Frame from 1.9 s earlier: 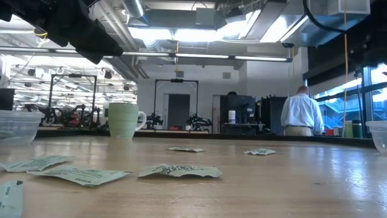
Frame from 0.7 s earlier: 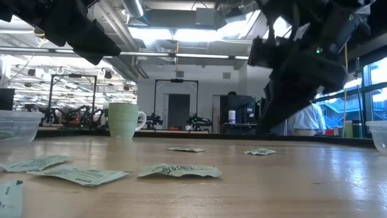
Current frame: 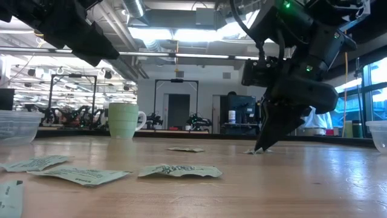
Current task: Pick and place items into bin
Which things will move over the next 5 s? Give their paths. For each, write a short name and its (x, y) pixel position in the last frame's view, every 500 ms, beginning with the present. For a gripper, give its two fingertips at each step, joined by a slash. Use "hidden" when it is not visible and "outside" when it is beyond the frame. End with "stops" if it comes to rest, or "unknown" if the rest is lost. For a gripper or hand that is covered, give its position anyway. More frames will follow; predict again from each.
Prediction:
small pale green packet: (258, 151) (270, 114) (341, 92) hidden hidden hidden hidden hidden hidden hidden hidden
robot's left gripper: (116, 56)/(111, 51) (112, 60)/(107, 55) (101, 60)/(94, 55) (101, 60)/(95, 55) (101, 60)/(95, 55) (102, 59)/(95, 54) (89, 43)/(78, 38) (39, 42)/(5, 34) (49, 108)/(13, 107) (55, 155)/(29, 158) (45, 171)/(35, 173)
robot's right gripper: (261, 156)/(261, 156) (268, 109)/(268, 109) (360, 60)/(360, 60) outside outside outside (351, 80)/(361, 82) (341, 76)/(351, 80) (338, 75)/(348, 79) stops

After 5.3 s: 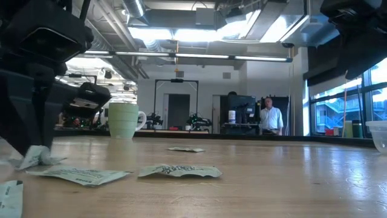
pale green packet: (35, 159) (37, 76) (29, 96) (45, 92) (33, 89) (18, 95) (14, 107) (11, 119) (8, 128) stops
robot's left gripper: (31, 170)/(30, 170) (40, 80)/(40, 80) (25, 96)/(25, 96) (46, 92)/(46, 92) (33, 90)/(33, 90) (18, 92)/(18, 92) (14, 99)/(14, 99) (10, 105)/(10, 105) (29, 97)/(27, 97) (101, 46)/(93, 40) (85, 95)/(68, 91)

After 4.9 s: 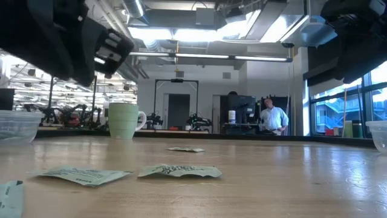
pale green packet: (81, 176) (81, 176) (82, 176) (67, 171) (82, 51) (23, 87) (13, 94) (9, 103) (10, 111) (10, 119) (10, 127)
robot's left gripper: (88, 82)/(71, 78) (77, 145)/(57, 145) (74, 174)/(55, 178) (46, 165)/(45, 165) (75, 50)/(75, 50) (23, 85)/(23, 85) (16, 93)/(16, 93) (9, 99)/(9, 99) (3, 106)/(3, 106) (3, 105)/(4, 106) (45, 87)/(44, 87)

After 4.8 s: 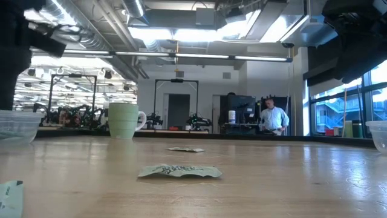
pale green packet: (8, 200) (8, 200) (8, 200) (10, 196) (13, 190) (16, 183) (13, 154) (7, 110) (5, 103) (7, 106) (7, 108)
robot's left gripper: (7, 102)/(7, 103) (89, 23)/(82, 18) (60, 68)/(17, 58) (15, 125)/outside (1, 181)/outside (3, 187)/outside outside (54, 80)/(54, 80) (10, 101)/(10, 101) outside/(0, 103) (3, 102)/(4, 102)

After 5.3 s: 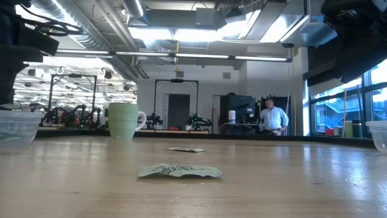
pale green packet: (5, 109) (8, 123) (10, 126) stops
crinkled pale green packet: (180, 171) (180, 171) (180, 171) (180, 171) (179, 172) (178, 172) (165, 158) (94, 98) (32, 76) (4, 104) (6, 117)
robot's left gripper: (2, 102)/(3, 103) (5, 102)/(10, 104) (102, 55)/(102, 51) (161, 54)/(155, 48) (169, 121)/(160, 122) (169, 166)/(159, 171) (155, 168)/(155, 168) (84, 72)/(84, 72) (32, 69)/(32, 69) (0, 105)/(1, 105) (1, 109)/(1, 109)

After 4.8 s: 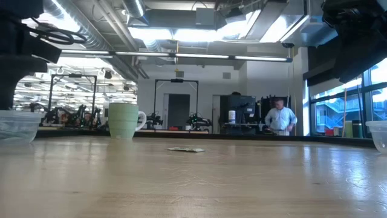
crinkled pale green packet: (5, 114) (7, 122) (8, 125) stops
flat pale green packet: (186, 150) (186, 150) (186, 150) (186, 150) (186, 150) (186, 149) (185, 148) (195, 129) (208, 104) (221, 79) (273, 71)
robot's left gripper: (2, 108)/(2, 108) outside (42, 76)/(45, 78) (92, 56)/(94, 54) (119, 40)/(115, 34) (151, 16)/(148, 10) (128, 0)/outside (105, 15)/(102, 10) (97, 30)/(95, 25) (102, 45)/(101, 43) (105, 52)/(105, 51)
robot's right gripper: (334, 78)/(342, 82) (334, 78)/(342, 82) (321, 69)/(327, 75) (239, 21)/(239, 32) (196, 97)/(199, 99) (194, 134)/(196, 133) (192, 148)/(195, 146) (195, 149)/(196, 149) (201, 134)/(201, 134) (226, 81)/(227, 81) (279, 68)/(279, 69)

